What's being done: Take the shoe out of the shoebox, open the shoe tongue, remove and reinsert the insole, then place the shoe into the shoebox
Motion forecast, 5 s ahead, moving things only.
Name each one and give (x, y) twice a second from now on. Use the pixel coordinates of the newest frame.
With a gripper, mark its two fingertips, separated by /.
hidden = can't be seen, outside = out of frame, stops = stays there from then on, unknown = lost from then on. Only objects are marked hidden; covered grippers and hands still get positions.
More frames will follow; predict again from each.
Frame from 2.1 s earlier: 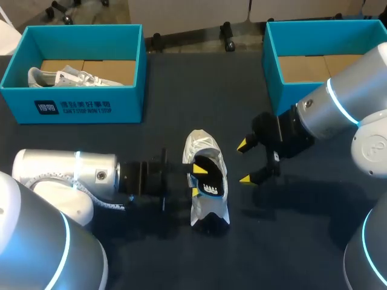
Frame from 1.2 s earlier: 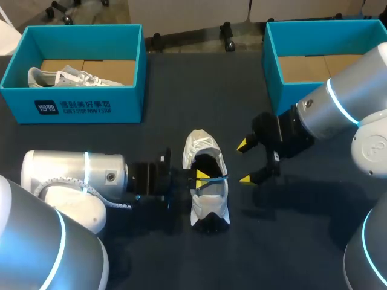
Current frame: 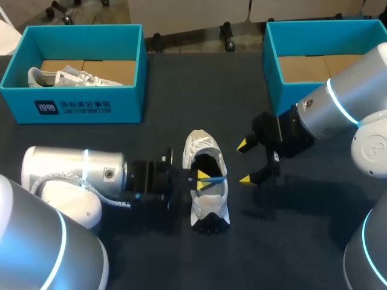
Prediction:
robot's left gripper: (210, 180)/(210, 182) (212, 173)/(211, 175) (211, 173)/(210, 187) (209, 182)/(209, 184) (211, 175)/(211, 177) (212, 172)/(210, 184) (208, 182)/(208, 186) (209, 180)/(208, 184) (209, 157)/(204, 187) (204, 151)/(197, 177) (191, 160)/(190, 161)

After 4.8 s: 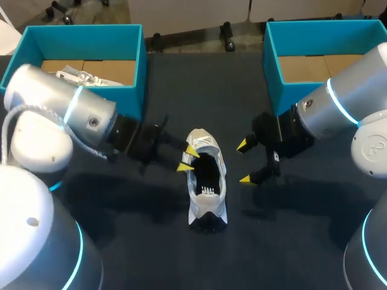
robot's left gripper: (197, 157)/(193, 167) (187, 161)/(186, 161) (182, 160)/(181, 160) (183, 159)/(182, 159) (184, 158)/(183, 158) (182, 158)/(182, 159) (190, 163)/(190, 163) (202, 170)/(201, 170) (202, 180)/(201, 180) (206, 182)/(206, 182) (208, 189)/(207, 189)
robot's right gripper: (243, 182)/(240, 153) (244, 179)/(243, 151) (261, 170)/(261, 143) (290, 158)/(290, 130) (317, 144)/(313, 116) (324, 134)/(318, 107) stops

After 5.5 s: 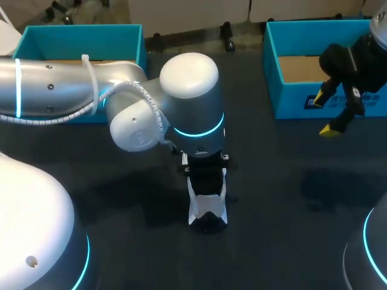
robot's left gripper: (212, 187)/(211, 187) (208, 197)/(207, 197) (211, 196)/(211, 196) (210, 201)/(209, 201) (210, 183)/(209, 183) (209, 173)/(209, 173) (215, 170)/(195, 173) (217, 169)/(185, 173) (218, 159)/(185, 163) (222, 140)/(189, 145) (211, 144)/(198, 146)

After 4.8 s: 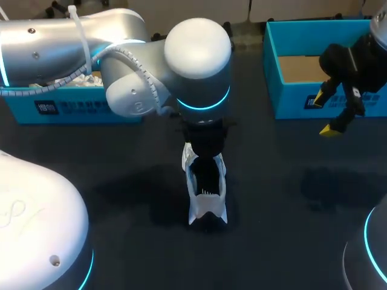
robot's left gripper: (217, 138)/(195, 141) (206, 154)/(194, 155) (205, 155)/(196, 156) (204, 169)/(195, 171) (206, 154)/(179, 165) (201, 152)/(173, 171) (196, 156)/(180, 186) (197, 171)/(196, 204) (201, 184)/(202, 217) (206, 194)/(208, 227) (209, 198)/(212, 231)

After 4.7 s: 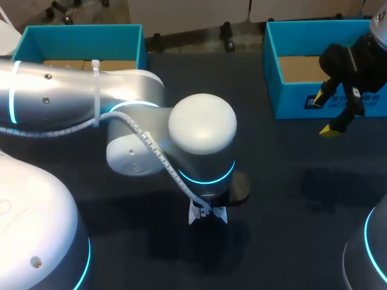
white sneaker: (206, 180) (206, 180) (203, 172) (201, 155) (202, 122) (200, 99) (185, 87) (155, 64) (119, 55) (84, 42) (64, 30)
robot's left gripper: (208, 195)/(210, 228) (208, 199)/(211, 229) (206, 210)/(207, 220) (203, 204)/(203, 210) (210, 166)/(210, 172) (210, 146)/(210, 152) (191, 133)/(192, 138) (154, 106)/(153, 111) (110, 87)/(108, 92) (71, 73)/(69, 77) (49, 61)/(47, 65)

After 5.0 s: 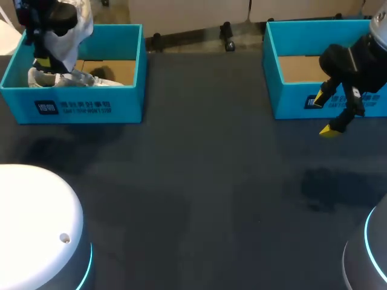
white sneaker: (64, 30) (59, 31) (59, 32) (43, 19) (38, 13) (36, 7) (40, 6) (44, 10) (49, 19) (54, 28) (57, 34)
robot's left gripper: (49, 61)/(47, 65) (42, 62)/(40, 66) (40, 63)/(37, 67) (27, 52)/(25, 56) (25, 44)/(24, 48) (25, 39)/(24, 42) (23, 31)/(21, 34) (15, 26)/(10, 29) (11, 27)/(5, 28) (10, 28)/(4, 27) (16, 35)/(10, 35)

